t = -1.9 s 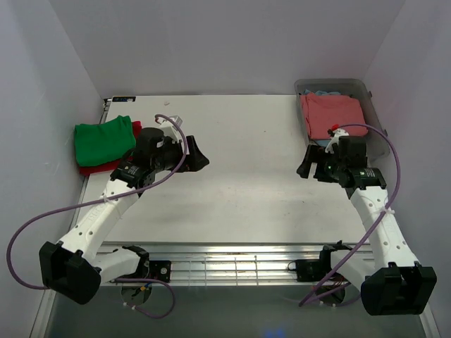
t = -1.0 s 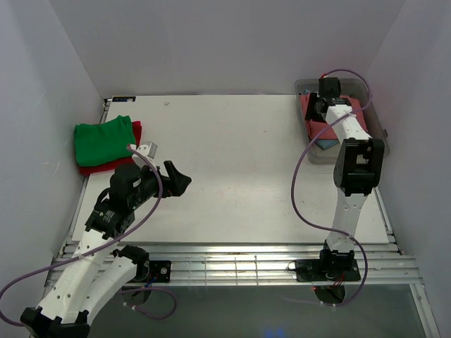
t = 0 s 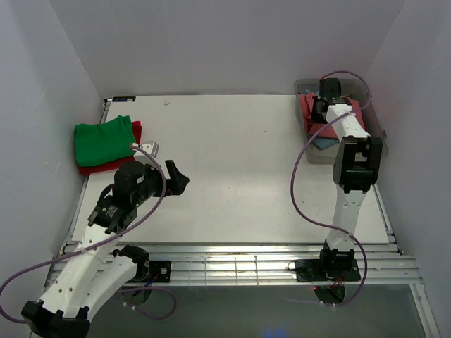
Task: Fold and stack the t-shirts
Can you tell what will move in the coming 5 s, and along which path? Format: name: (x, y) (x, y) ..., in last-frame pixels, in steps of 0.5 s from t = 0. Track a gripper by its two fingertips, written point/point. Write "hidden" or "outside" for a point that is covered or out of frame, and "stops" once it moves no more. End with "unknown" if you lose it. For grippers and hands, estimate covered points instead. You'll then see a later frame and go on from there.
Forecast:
salmon-pink t-shirt: (331, 116) (278, 97) (224, 130) (240, 180) (240, 180) (240, 180) (242, 179) (247, 178) (237, 191) (238, 209) (238, 210)
robot's left gripper: (168, 178)/(188, 178) (175, 173)/(195, 173) (174, 173)/(193, 172) (185, 174)/(198, 171) (219, 176)/(232, 176) (223, 174)/(236, 174) (228, 177)/(236, 177) (214, 159)/(214, 159) (172, 170)/(173, 170) (153, 179)/(172, 173) (184, 170)/(203, 171)
robot's right gripper: (317, 121)/(317, 121) (272, 52)/(272, 52) (274, 116)/(274, 116) (269, 170)/(285, 170) (234, 172)/(241, 170) (235, 171)/(242, 168) (240, 171)/(241, 170) (252, 152)/(252, 152) (300, 169)/(300, 169) (284, 183)/(299, 182) (238, 193)/(246, 190)

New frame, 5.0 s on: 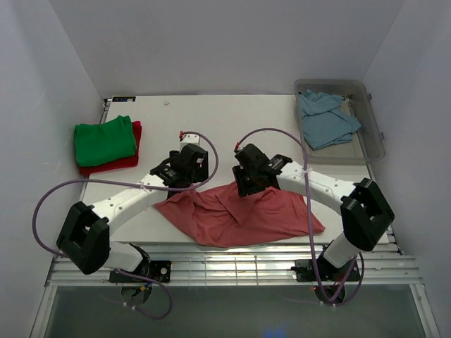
salmon-pink t-shirt: (238, 210) (238, 210) (238, 210) (238, 210) (239, 210) (240, 209) (242, 208) (246, 204) (247, 199) (239, 185) (233, 166)
robot's left gripper: (183, 171)/(203, 171) (175, 162)/(194, 161) (175, 167)/(194, 167) (173, 167)/(192, 166) (172, 166)/(190, 165) (184, 163)/(202, 163) (182, 165)/(198, 165) (187, 165)/(187, 165) (159, 143)/(159, 143) (155, 145)/(155, 145) (120, 70)/(120, 70)
robot's right gripper: (240, 193)/(249, 191) (212, 183)/(222, 179) (219, 199)/(229, 194) (215, 194)/(225, 189) (223, 194)/(223, 194) (226, 181)/(226, 181) (228, 183)/(228, 183) (232, 186)/(232, 186) (260, 170)/(260, 170) (278, 168)/(278, 168) (336, 66)/(336, 66)

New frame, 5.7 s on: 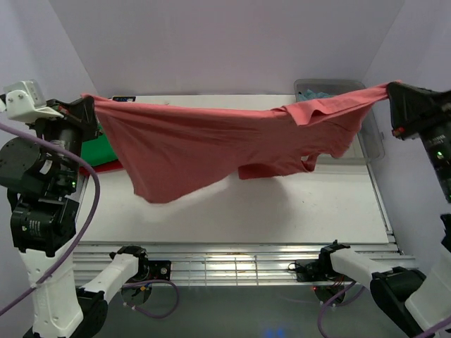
salmon-pink t-shirt: (225, 141) (230, 174) (229, 146) (240, 95) (228, 146) (227, 159) (228, 163) (228, 163) (228, 163) (231, 165) (235, 167)
robot's left gripper: (90, 94)/(90, 94) (141, 88)/(141, 88) (154, 50)/(154, 50) (144, 88)/(144, 88) (161, 169)/(161, 169) (146, 187)/(165, 180) (161, 175)/(161, 175) (177, 181)/(177, 181) (168, 199)/(168, 199) (161, 205)/(161, 205) (158, 201)/(158, 201)
robot's right gripper: (392, 79)/(392, 79) (322, 86)/(322, 86) (308, 45)/(308, 45) (318, 80)/(318, 80) (290, 178)/(290, 178) (284, 208)/(305, 213) (288, 203)/(288, 203) (282, 205)/(282, 205) (286, 214)/(286, 214) (296, 213)/(296, 213) (308, 211)/(308, 211)

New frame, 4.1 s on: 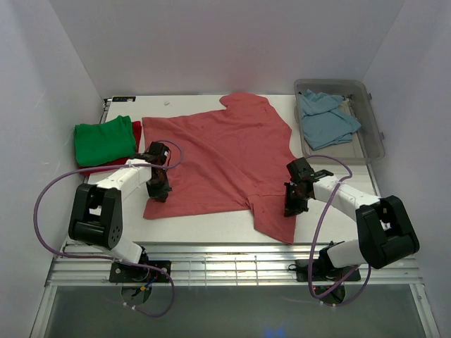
salmon-pink t-shirt: (228, 163) (233, 166) (235, 167) (236, 168) (236, 168) (233, 168) (225, 170) stops
robot's left gripper: (164, 200)/(164, 200) (160, 201)/(160, 201) (161, 195)/(161, 195) (179, 188)/(179, 188) (179, 196)/(179, 196) (168, 196)/(168, 196) (163, 194)/(163, 194) (148, 151)/(148, 151) (162, 149)/(162, 149) (167, 158)/(167, 158) (167, 168)/(167, 168)
robot's right gripper: (286, 214)/(286, 214) (300, 213)/(300, 213) (308, 210)/(308, 210) (307, 210)/(307, 210) (306, 208)/(306, 208) (306, 210)/(306, 210) (306, 209)/(306, 209) (294, 150)/(295, 150) (273, 128)/(273, 128) (263, 131)/(263, 131) (259, 129)/(259, 129)

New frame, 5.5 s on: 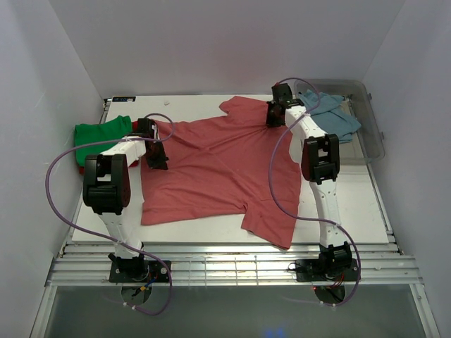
salmon-pink t-shirt: (225, 170) (228, 170) (229, 170) (227, 175) (220, 188) stops
robot's left gripper: (166, 168)/(166, 168) (169, 166)/(169, 166) (181, 149)/(181, 149) (181, 167)/(181, 167) (170, 182)/(170, 182) (158, 136)/(177, 132) (144, 148)/(163, 144) (142, 144)/(160, 139) (139, 142)/(157, 137) (139, 137)/(156, 132) (141, 137)/(148, 134)
robot's right gripper: (270, 127)/(270, 127) (276, 132)/(276, 132) (273, 145)/(273, 145) (266, 166)/(266, 166) (265, 189)/(265, 189) (266, 124)/(273, 124) (267, 126)/(280, 127) (264, 125)/(277, 126) (261, 123)/(272, 125) (260, 123)/(269, 125) (257, 125)/(263, 126)

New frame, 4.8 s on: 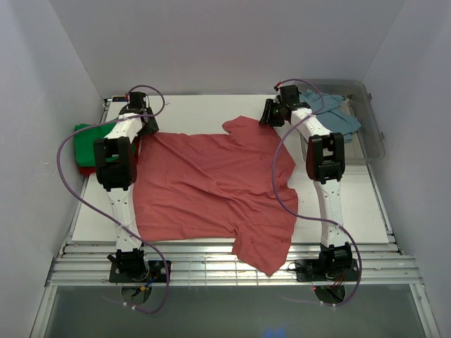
salmon-pink t-shirt: (218, 189) (218, 189) (222, 183) (225, 179) (225, 190) (225, 196) stops
robot's left gripper: (138, 137)/(152, 132) (145, 134)/(145, 134) (148, 131)/(148, 131) (149, 120)/(149, 120) (154, 144)/(154, 144) (147, 152)/(147, 152) (135, 175)/(150, 168) (130, 139)/(148, 132) (145, 147)/(162, 141) (155, 149)/(171, 144) (154, 149)/(170, 145)
robot's right gripper: (260, 124)/(266, 125) (259, 127)/(259, 127) (272, 122)/(272, 122) (281, 107)/(281, 107) (282, 138)/(282, 138) (288, 161)/(288, 161) (291, 186)/(299, 186) (280, 160)/(298, 160) (273, 163)/(290, 162) (268, 146)/(285, 145) (262, 158)/(270, 158)

